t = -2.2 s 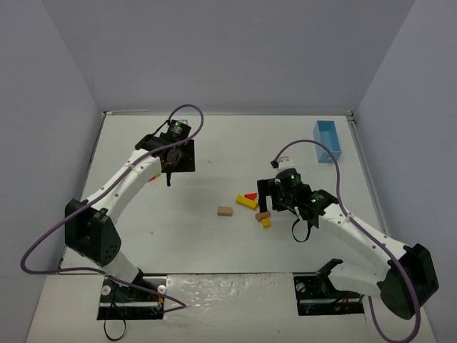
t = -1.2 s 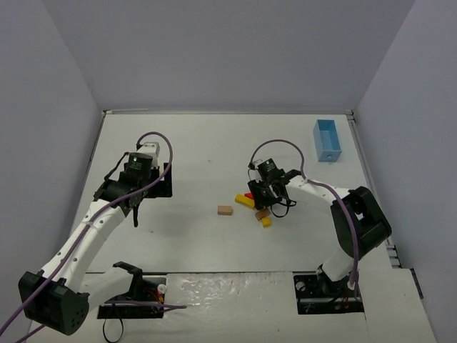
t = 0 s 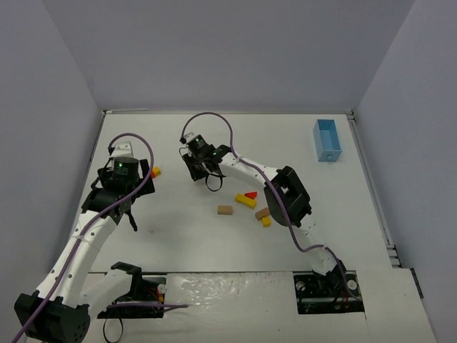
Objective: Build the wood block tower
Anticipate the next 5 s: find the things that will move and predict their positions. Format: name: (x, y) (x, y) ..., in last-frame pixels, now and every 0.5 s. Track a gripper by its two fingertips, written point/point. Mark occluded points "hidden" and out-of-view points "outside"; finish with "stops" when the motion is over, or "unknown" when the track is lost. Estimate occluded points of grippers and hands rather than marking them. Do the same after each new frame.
small yellow cube: hidden hidden (188, 176) (188, 177) (188, 177) (188, 177) (188, 177) (184, 174) (166, 166) (166, 164) (163, 166)
left gripper: (106, 169)/(144, 160) (112, 166)/(149, 158) (121, 159)/(157, 151) (167, 178)/(195, 172) (177, 177)/(196, 175) (181, 178)/(196, 176) (181, 178)/(195, 176) (180, 175)/(189, 172) (162, 166)/(171, 163) (161, 165)/(170, 162) (159, 166)/(167, 163)
right gripper: (194, 180)/(203, 177) (196, 181)/(207, 177) (211, 175)/(231, 169) (264, 174)/(291, 173) (279, 189)/(307, 190) (283, 194)/(311, 195) stops

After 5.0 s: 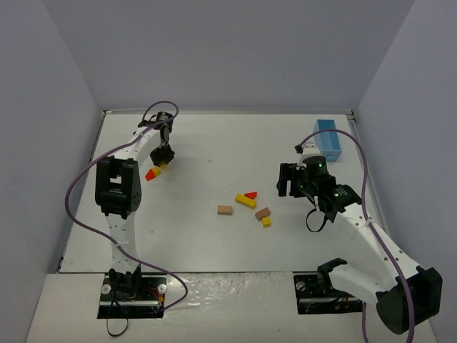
left gripper: (159, 166)/(167, 163) (158, 167)/(167, 164) (157, 168)/(166, 165) (157, 169)/(166, 165) (157, 169)/(166, 166) (157, 169)/(166, 166) (155, 170)/(167, 166) (154, 170)/(167, 166) (154, 170)/(167, 166) (149, 165)/(165, 159) (128, 152)/(157, 140)
right gripper: (282, 196)/(309, 197) (282, 197)/(309, 198) (282, 197)/(309, 198) (281, 197)/(308, 198) (281, 197)/(308, 198) (281, 197)/(308, 198) (281, 197)/(308, 198) (281, 197)/(308, 198) (281, 197)/(308, 198) (276, 201)/(302, 201) (262, 211)/(285, 209)

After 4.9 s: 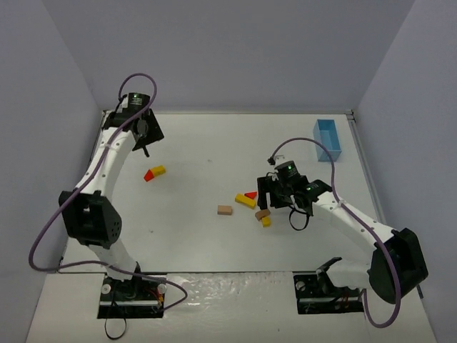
small yellow cube: (266, 222) (266, 222) (266, 222) (264, 224) hidden (199, 189) (199, 185) stops
left gripper: (133, 149)/(160, 137) (107, 164)/(145, 153) (101, 179)/(142, 169) (101, 179)/(143, 169) (99, 179)/(141, 168) (99, 179)/(139, 169) (118, 173)/(156, 163) (162, 159)/(192, 155) (179, 182)/(208, 183) (191, 186)/(209, 184) (192, 185)/(206, 184)
right gripper: (263, 209)/(287, 207) (257, 219)/(279, 217) (257, 224)/(273, 222) (259, 225)/(270, 224) (210, 193)/(220, 190) (194, 191)/(204, 189) (210, 185)/(229, 181) (259, 173)/(285, 171) (296, 187)/(324, 191) (296, 192)/(324, 197) (296, 193)/(324, 197)

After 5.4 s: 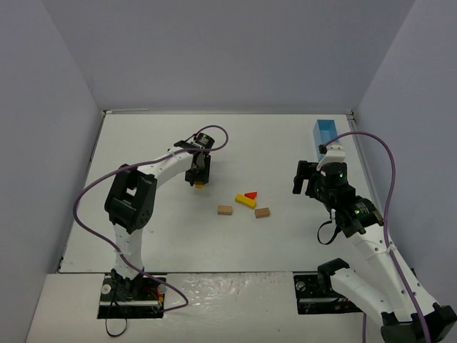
small yellow cube: (199, 184) (198, 184) (173, 164) (168, 161) (168, 164) (167, 167) stops
left gripper: (193, 185)/(204, 184) (193, 184)/(203, 182) (169, 165)/(177, 162) (164, 162)/(172, 159) (164, 164)/(172, 161) (163, 167)/(171, 162) (161, 167)/(170, 164) (161, 168)/(170, 164) (160, 169)/(171, 164) (158, 168)/(170, 163) (164, 162)/(172, 159)

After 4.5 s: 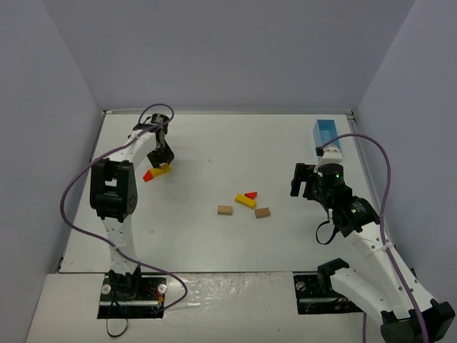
left gripper: (158, 168)/(170, 163) (164, 162)/(172, 159) (171, 164)/(178, 161) (170, 164)/(177, 161) (168, 165)/(176, 162) (169, 158)/(177, 154) (156, 153)/(166, 149) (150, 188)/(159, 185) (151, 201)/(160, 198) (157, 200)/(166, 196) (180, 201)/(188, 197)
right gripper: (294, 196)/(322, 200) (293, 196)/(321, 200) (293, 196)/(321, 200) (293, 196)/(321, 200) (293, 196)/(321, 200) (287, 197)/(314, 199) (267, 197)/(291, 194) (253, 195)/(276, 192) (244, 197)/(265, 194) (238, 203)/(258, 198) (247, 193)/(269, 191)

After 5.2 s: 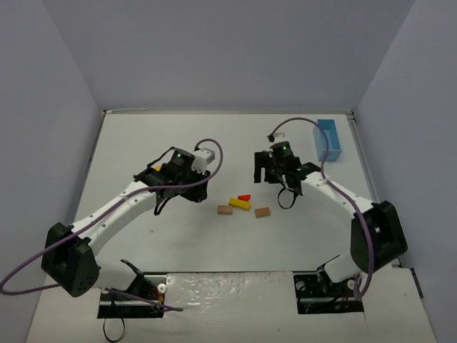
long yellow block: (240, 204) (240, 204) (240, 204) (240, 204) (238, 205) (238, 206) (221, 196) (208, 199) (195, 203) hidden (175, 197)
left gripper: (196, 202)/(204, 199) (224, 204)/(231, 203) (238, 207)/(246, 205) (238, 209)/(247, 205) (239, 213)/(248, 202) (235, 209)/(241, 202) (219, 200)/(223, 192) (208, 203)/(211, 194) (198, 206)/(199, 197) (190, 205)/(188, 177) (181, 192)/(169, 164)
right gripper: (257, 182)/(282, 182) (281, 186)/(307, 191) (293, 191)/(320, 197) (294, 192)/(320, 197) (296, 193)/(322, 199) (297, 194)/(323, 200) stops

